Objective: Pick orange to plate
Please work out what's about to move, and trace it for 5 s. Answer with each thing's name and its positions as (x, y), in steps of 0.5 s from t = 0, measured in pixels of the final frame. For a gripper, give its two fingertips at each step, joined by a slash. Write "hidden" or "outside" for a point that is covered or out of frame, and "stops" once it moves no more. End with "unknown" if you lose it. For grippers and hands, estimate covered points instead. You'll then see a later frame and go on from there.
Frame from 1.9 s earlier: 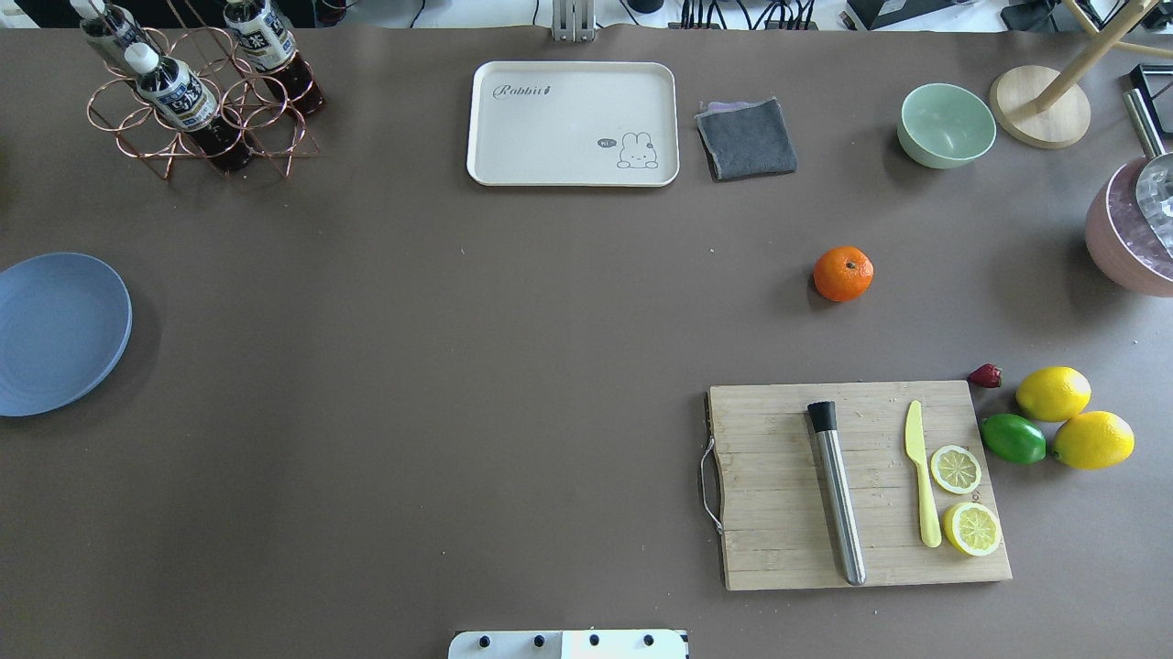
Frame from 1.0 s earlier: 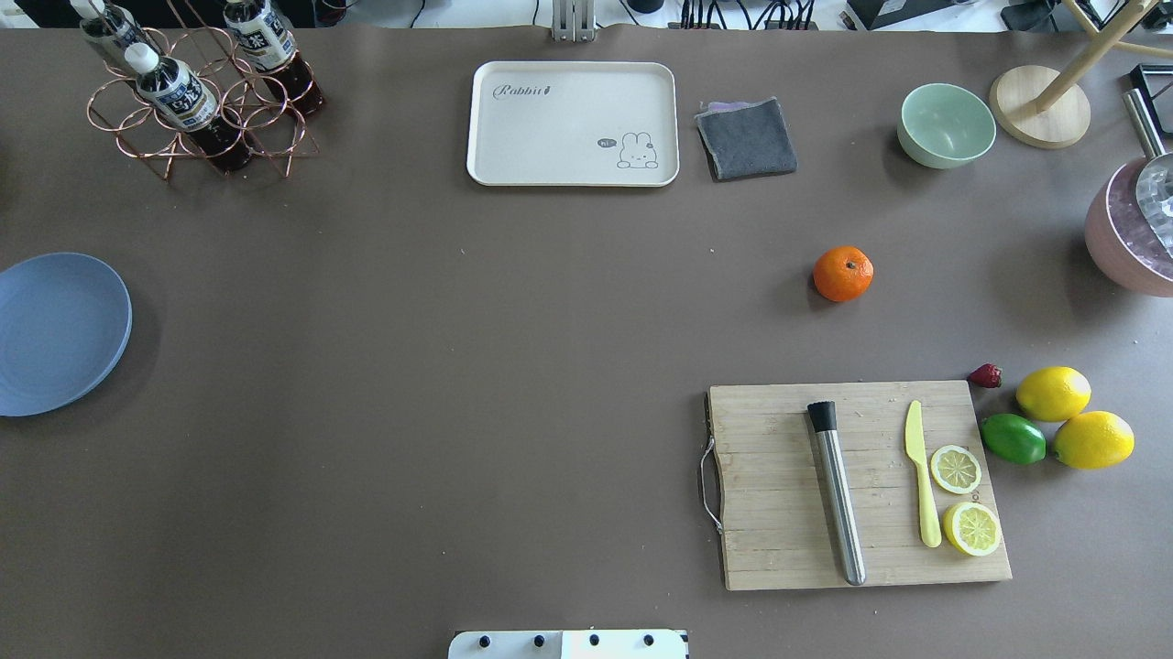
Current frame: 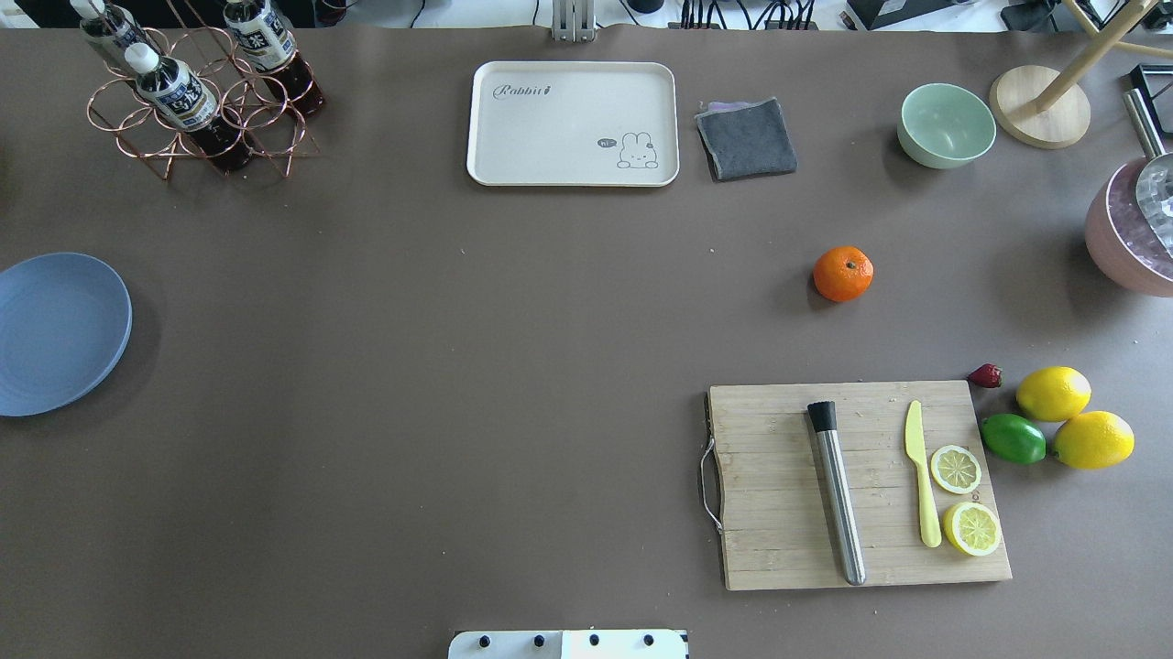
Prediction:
blue plate: (40, 335) (40, 335) (40, 335) (40, 335) (40, 335) (40, 335) (40, 335) (40, 336) (37, 364) (58, 356) (103, 335)
robot's left gripper: outside outside outside outside outside outside outside outside outside outside/(0, 352) (5, 330)/(7, 329)

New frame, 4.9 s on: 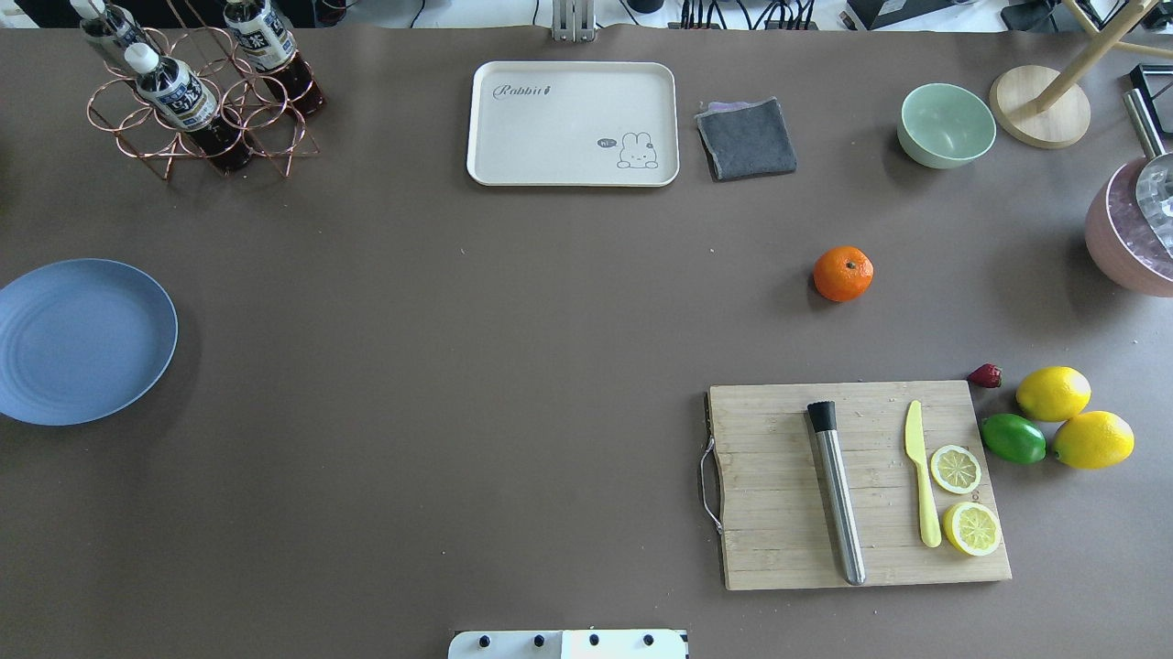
blue plate: (79, 342) (173, 315) (267, 288) (413, 305) (563, 334) (591, 354) stops
robot's left gripper: outside/(2, 337) (32, 299)/(34, 298) (157, 292)/(160, 291) (340, 299)/(343, 298) (483, 357)/(486, 355) (514, 374)/(517, 372) (501, 376)/(515, 371) (467, 344)/(524, 322) (457, 331)/(520, 305) stops
robot's right gripper: outside outside outside (1118, 171)/outside (1024, 180)/(1094, 181) (955, 195)/(1024, 196) (927, 196)/(997, 198) (865, 207)/(934, 208) (819, 245)/(883, 243) (813, 271)/(876, 267) (813, 270)/(862, 267)

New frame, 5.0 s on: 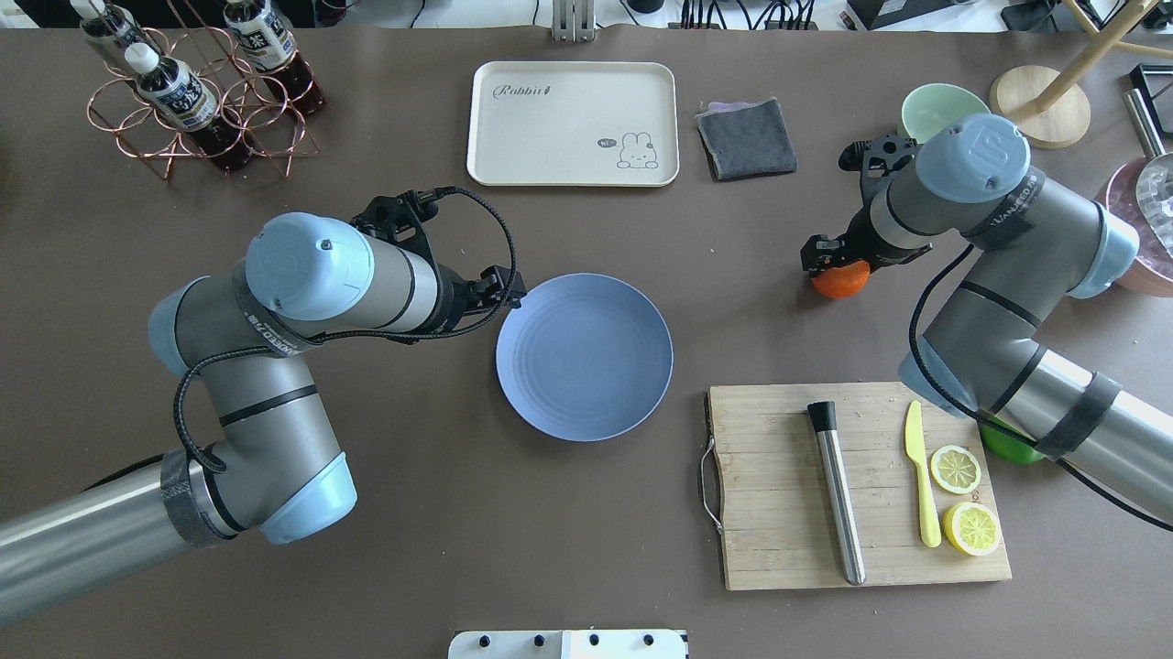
orange: (839, 271) (775, 248) (679, 274) (617, 331) (585, 364) (593, 359) stops
robot's left gripper: (455, 328)/(517, 302) (400, 287)/(464, 268) (264, 244)/(331, 227) (178, 220)/(246, 199) (177, 238)/(244, 216) (182, 242)/(249, 219) (111, 257)/(180, 250) outside outside outside outside
robot's right gripper: (813, 270)/(862, 266) (746, 239)/(797, 238) (631, 286)/(684, 282) (558, 354)/(611, 346) (555, 367)/(607, 358) (563, 352)/(630, 341) (623, 291)/(702, 287) (895, 210)/(975, 197) outside outside outside

